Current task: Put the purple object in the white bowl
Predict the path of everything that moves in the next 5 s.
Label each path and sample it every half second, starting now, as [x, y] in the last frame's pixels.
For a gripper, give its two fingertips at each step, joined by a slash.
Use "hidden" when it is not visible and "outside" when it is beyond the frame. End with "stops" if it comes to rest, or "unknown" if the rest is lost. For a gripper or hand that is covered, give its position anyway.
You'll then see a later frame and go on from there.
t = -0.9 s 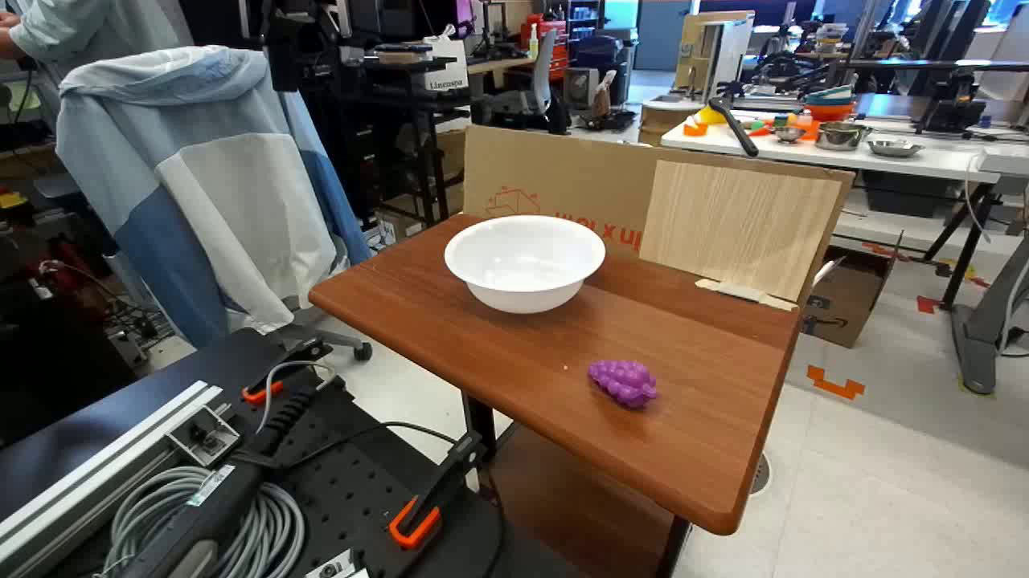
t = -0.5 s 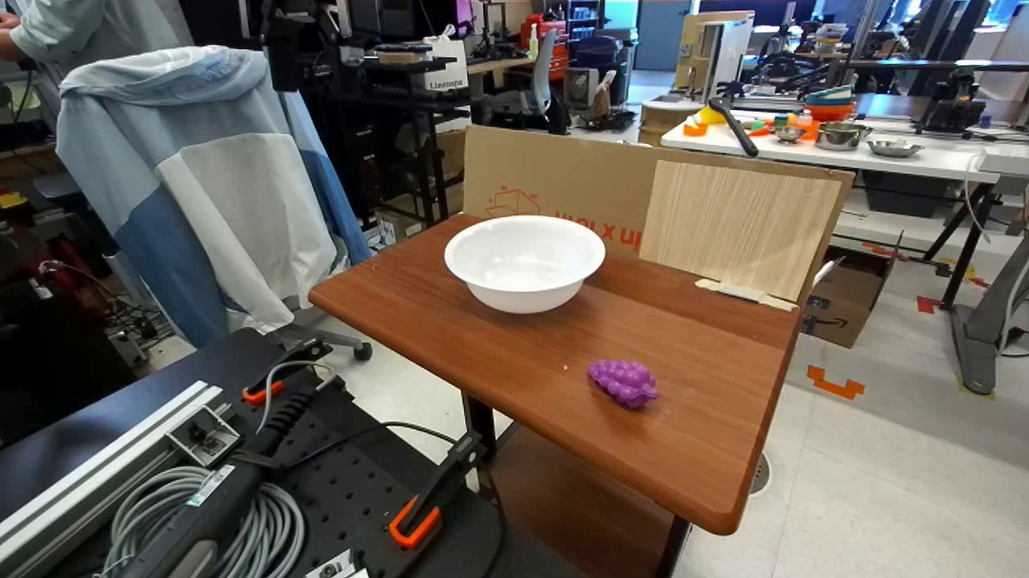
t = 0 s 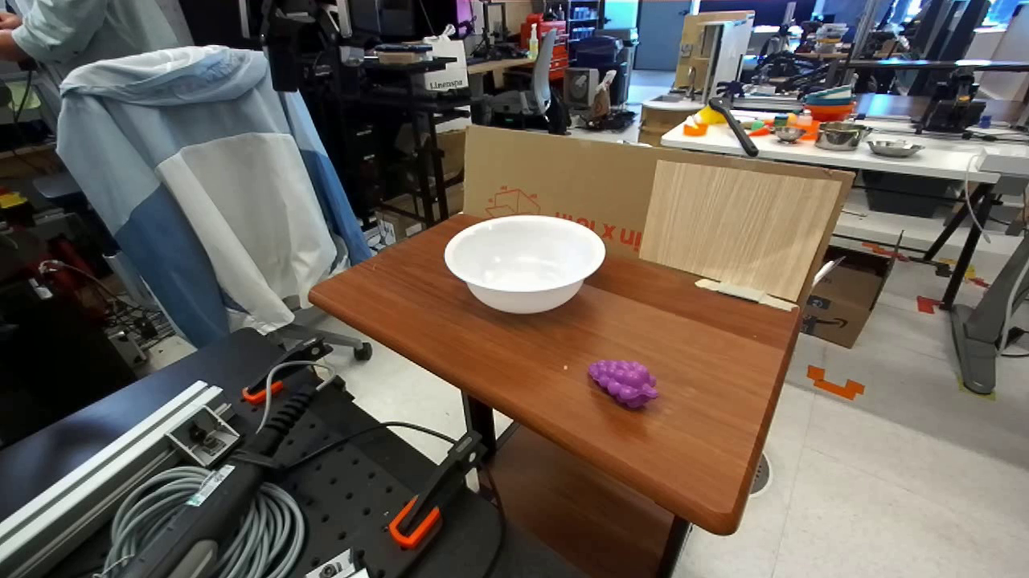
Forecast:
gripper: [347, 94]/[289, 91] [356, 97]/[287, 97] [449, 106]/[353, 109] [535, 192]/[406, 172] [554, 182]/[430, 176] [672, 158]/[572, 194] [704, 165]/[613, 204] [673, 188]/[600, 232] [656, 255]/[578, 285] [657, 313]/[571, 331] [648, 319]/[578, 342]

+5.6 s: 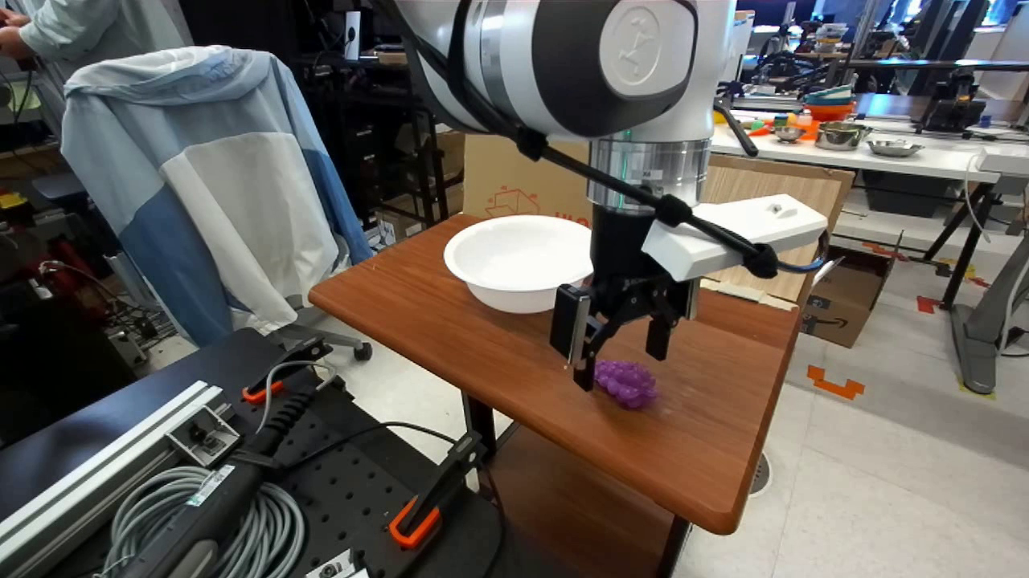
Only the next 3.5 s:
purple toy grapes: [624, 382] [636, 375] [668, 338] [681, 262] [621, 239] [562, 216] [536, 238] [539, 270]
gripper: [652, 357]/[586, 385] [671, 377]/[629, 395] [691, 368]/[660, 381] [718, 221]/[683, 241] [585, 139]/[555, 156] [559, 185]/[530, 196] [554, 245]/[523, 252] [581, 242]/[520, 254]

